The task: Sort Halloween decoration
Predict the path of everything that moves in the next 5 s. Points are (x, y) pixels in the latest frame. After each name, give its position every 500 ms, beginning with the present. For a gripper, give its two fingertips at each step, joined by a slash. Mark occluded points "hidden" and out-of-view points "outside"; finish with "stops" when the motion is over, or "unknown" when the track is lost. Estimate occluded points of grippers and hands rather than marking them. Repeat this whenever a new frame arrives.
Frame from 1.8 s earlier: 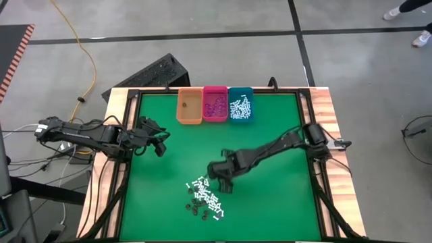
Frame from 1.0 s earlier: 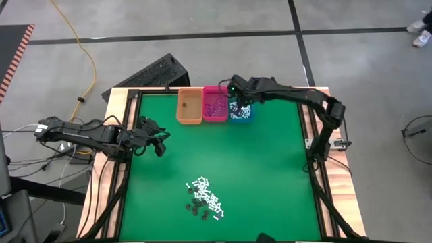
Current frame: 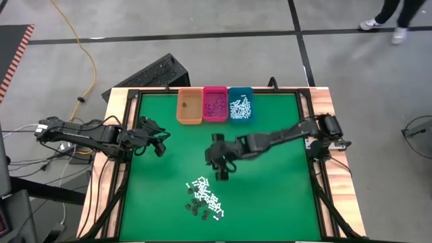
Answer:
white toy bone: (201, 178) (201, 178) hidden hidden hidden hidden (234, 134) (235, 128) hidden hidden hidden
robot's right gripper: (206, 163)/(206, 156) (197, 174)/(196, 167) (199, 181)/(198, 174) (200, 180)/(199, 174) (201, 180)/(200, 175) (200, 175)/(200, 175) (218, 133)/(218, 133) (243, 105)/(244, 103) (234, 120)/(236, 115) (236, 132)/(236, 132) (235, 123)/(235, 123)

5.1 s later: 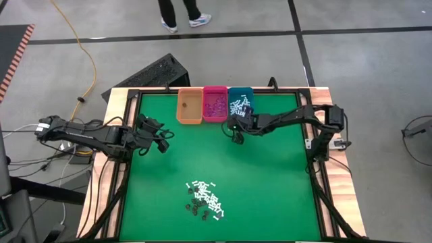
robot's right gripper: (236, 123)/(236, 123) (236, 122)/(236, 122) (237, 126)/(237, 126) (234, 132)/(234, 131) (235, 124)/(235, 124) (237, 121)/(237, 121) (232, 134)/(232, 134) (230, 157)/(230, 153) (226, 173)/(226, 167) (223, 178)/(224, 172) (222, 175)/(222, 174)

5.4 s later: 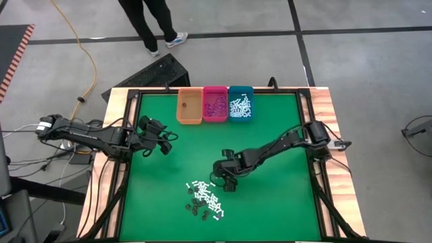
robot's left gripper: (168, 126)/(172, 131) (168, 128)/(172, 133) (167, 126)/(170, 131) (166, 125)/(169, 130) (164, 122)/(168, 126) (162, 119)/(167, 124) (162, 119)/(166, 124) (162, 119)/(166, 124) (162, 119)/(166, 124) (163, 122)/(167, 127) (165, 125)/(168, 130)
robot's right gripper: (221, 171)/(221, 170) (226, 141)/(226, 141) (241, 106)/(242, 106) (226, 127)/(226, 127) (223, 124)/(223, 124) (221, 122)/(221, 122) (221, 121)/(221, 121) (218, 126)/(218, 126) (222, 137)/(222, 137) (224, 138)/(228, 132) (222, 135)/(227, 129)

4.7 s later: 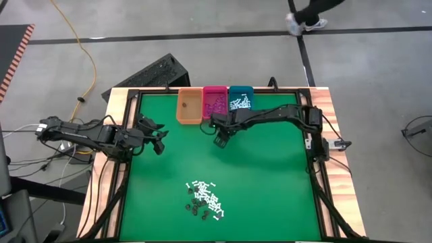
robot's right gripper: (222, 135)/(227, 129) (221, 134)/(225, 129) (225, 133)/(226, 131) (226, 138)/(226, 138) (237, 112)/(237, 112) (238, 105)/(242, 100) (211, 166)/(212, 159) (212, 184)/(212, 178) stops

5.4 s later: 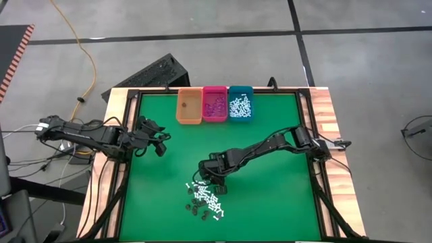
white toy bone: (205, 186) (205, 186) (205, 186) (205, 186) (205, 186) (205, 186) hidden hidden (226, 182) (234, 184) (242, 186)
robot's right gripper: (213, 183)/(212, 178) (214, 181)/(214, 181) (215, 160)/(215, 160) (237, 101)/(237, 101) (238, 101)/(242, 95) (207, 157)/(207, 149) (201, 186)/(201, 178) (204, 186)/(204, 178) (202, 178)/(203, 174) (202, 178)/(202, 177) (215, 158)/(215, 158)

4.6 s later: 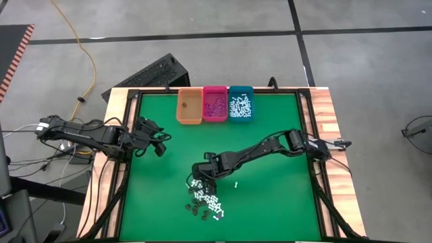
white toy bone: hidden hidden (223, 147) hidden hidden hidden hidden (223, 142) (235, 113) (238, 104) (238, 104)
white toy bone: (236, 185) (242, 187) (245, 188) stops
robot's right gripper: (203, 177)/(203, 177) (219, 148)/(219, 148) (231, 127)/(231, 125) (224, 150)/(223, 147) (223, 148)/(222, 145) (226, 151)/(225, 145) (225, 147)/(225, 147) (227, 141)/(227, 141) (243, 106)/(243, 104) (239, 124)/(241, 118) (246, 177)/(244, 171)

